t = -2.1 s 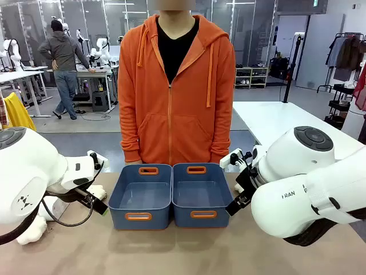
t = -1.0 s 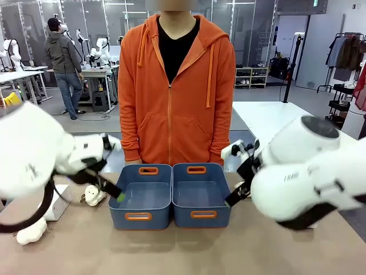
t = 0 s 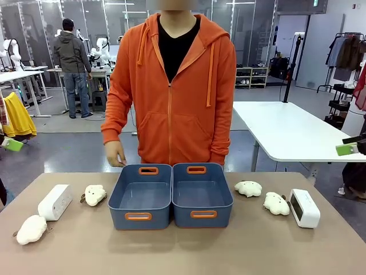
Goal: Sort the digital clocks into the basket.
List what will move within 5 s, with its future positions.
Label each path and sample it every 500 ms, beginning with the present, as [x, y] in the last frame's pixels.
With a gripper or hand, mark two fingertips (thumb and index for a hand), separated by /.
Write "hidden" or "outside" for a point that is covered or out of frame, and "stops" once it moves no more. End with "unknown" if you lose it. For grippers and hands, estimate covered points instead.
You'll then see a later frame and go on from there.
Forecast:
white digital clock: [304, 208] [304, 208] [304, 208] [304, 208] [304, 208] [304, 208] [304, 208] [304, 208] [304, 208] [304, 208] [299, 184]
white cloud plush toy: [94, 195] [94, 195] [104, 190] [116, 158] [145, 153] [201, 197] stops
hand on the left: [125, 161]/[124, 166] [105, 173]/[93, 182] [112, 181]/[104, 192] [123, 150]/[115, 161] [153, 147]/[143, 157] [213, 200]/[201, 206] [207, 167]/[201, 175] [156, 168]/[152, 175] [151, 171]/[147, 177] [147, 174]/[142, 180] [152, 170]/[148, 176]
hand on the right: outside [212, 174]/[216, 179] [212, 172]/[216, 178] [214, 174]/[218, 179] [219, 173]/[222, 178] [225, 168]/[229, 171] [220, 163]/[222, 168] [214, 159]/[217, 164] [216, 163]/[220, 167] [219, 167]/[224, 171] [223, 169]/[227, 174]
robot's right gripper: [341, 145]/[335, 151] [342, 148]/[336, 153] [343, 148]/[337, 153] [343, 148]/[338, 154] [345, 148]/[337, 153] [333, 145]/[313, 143] [331, 162]/[305, 159] [325, 198]/[296, 194] [323, 212]/[294, 208] [313, 218]/[297, 216] [312, 216]/[298, 215]

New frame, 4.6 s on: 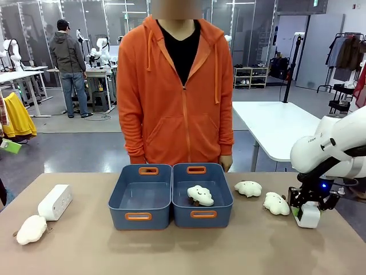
white digital clock: [304, 208] [297, 178] [277, 151] [202, 144] [161, 162] [150, 183] [145, 202] stops
white cloud plush toy: [248, 188] [248, 188] [248, 188] [248, 188] [248, 188] [245, 182] [241, 174] [218, 163] [199, 179] [202, 181] [202, 184]
hand on the left: [146, 175]/[141, 180] [154, 169]/[150, 175] [161, 165]/[156, 171] [157, 165]/[153, 172] [148, 165]/[144, 171] [146, 164]/[142, 170] [145, 164]/[141, 170] [148, 162]/[144, 168] [154, 163]/[150, 169] [156, 166]/[151, 172] [149, 173]/[144, 179]
hand on the right: [220, 167]/[224, 172] [224, 170]/[228, 175] [227, 171]/[231, 178] [226, 170]/[230, 177] [233, 163]/[239, 169] [235, 167]/[244, 172] [236, 175]/[246, 179] [214, 165]/[223, 172] [200, 173]/[212, 181] [226, 149]/[234, 162] [218, 154]/[222, 162]
robot's right gripper: [312, 218]/[299, 217] [312, 212]/[297, 210] [288, 161]/[275, 161] [213, 151]/[203, 156] [165, 165]/[159, 172] [158, 187]/[151, 196] [163, 186]/[151, 201] [164, 184]/[152, 198] [163, 185]/[151, 199] [162, 180]/[150, 195] [199, 162]/[188, 164]

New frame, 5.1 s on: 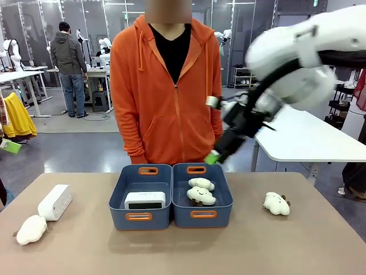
white digital clock: [55, 202] [55, 202] [55, 202] [55, 202] [55, 202] [55, 202] [55, 202] [56, 203] [57, 190] [74, 170] [116, 167]
hand on the left: [147, 175]/[142, 180] [146, 175]/[141, 180] [152, 171]/[148, 177] [159, 165]/[154, 172] [160, 163]/[156, 169] [160, 163]/[156, 169] [160, 162]/[156, 168] [147, 164]/[143, 171] [139, 166]/[135, 173] stops
hand on the right: [213, 158]/[217, 163] [216, 156]/[220, 161] [221, 161]/[223, 166] [220, 169]/[223, 175] [220, 172]/[223, 178] [222, 171]/[226, 178] [225, 171]/[229, 178] [218, 172]/[221, 179] outside outside outside
robot's left gripper: [18, 151]/[9, 145] [18, 151]/[9, 145] [17, 151]/[9, 145] [23, 159]/[9, 143] [32, 189]/[11, 177] [54, 190]/[31, 185] [61, 203]/[38, 199] [58, 210]/[47, 209] [67, 203]/[55, 202] [67, 180]/[63, 176] [116, 179]/[115, 171]
robot's right gripper: [214, 163]/[204, 163] [286, 182]/[271, 171] [304, 189]/[288, 173] stops

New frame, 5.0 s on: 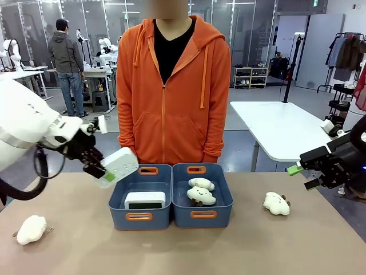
white digital clock: [116, 167] [141, 170] [147, 180] [144, 188] stops
white cloud plush toy: [31, 230] [31, 230] [31, 230] [31, 230] [31, 230] [31, 230] [31, 230] [31, 230] [40, 227] [73, 206] [137, 150]
hand on the left: [137, 166]/[133, 172] [131, 166]/[127, 173] [125, 166]/[121, 173] [121, 167]/[117, 173] [120, 168]/[116, 174] [120, 169]/[116, 174] [113, 174]/[106, 179] [78, 193]/[60, 201] [65, 209]/[45, 219] [86, 199]/[74, 210] [145, 142]/[133, 153]
hand on the right: outside outside outside outside outside outside outside [193, 164]/[197, 171] [195, 163]/[198, 169] [199, 163]/[203, 169] [213, 167]/[217, 173]
robot's left gripper: [116, 179]/[115, 171] [146, 181]/[145, 172] [143, 189]/[143, 173] [143, 184]/[142, 168] [143, 185]/[142, 169] [143, 180]/[142, 166] [111, 131]/[106, 127] [58, 121]/[48, 123] [18, 118]/[5, 122] [21, 119]/[8, 122] [20, 119]/[8, 122]

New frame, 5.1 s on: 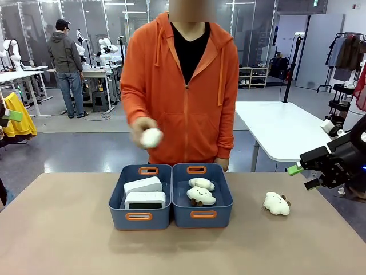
white cloud plush toy: [150, 138] [204, 189] [208, 183] [216, 183] stops
white cloud plush toy: [277, 204] [277, 204] [277, 204] [277, 204] [277, 204] [273, 202] [256, 189] [206, 192] [192, 196] stops
hand on the left: [157, 129]/[144, 142] [212, 188]/[201, 197] [194, 165]/[187, 172] [153, 172]/[148, 177] [151, 166]/[147, 173] [158, 161]/[154, 167] [159, 161]/[155, 167] [157, 162]/[153, 168] [152, 165]/[148, 172] stops
hand on the right: [216, 168]/[220, 174] [221, 163]/[223, 168] [217, 160]/[220, 165] [230, 160]/[235, 165] [271, 165]/[283, 169] [268, 184]/[287, 193] [251, 178]/[262, 191] [200, 193]/[211, 201] [188, 174]/[193, 186] [199, 170]/[202, 181] [212, 171]/[216, 180]

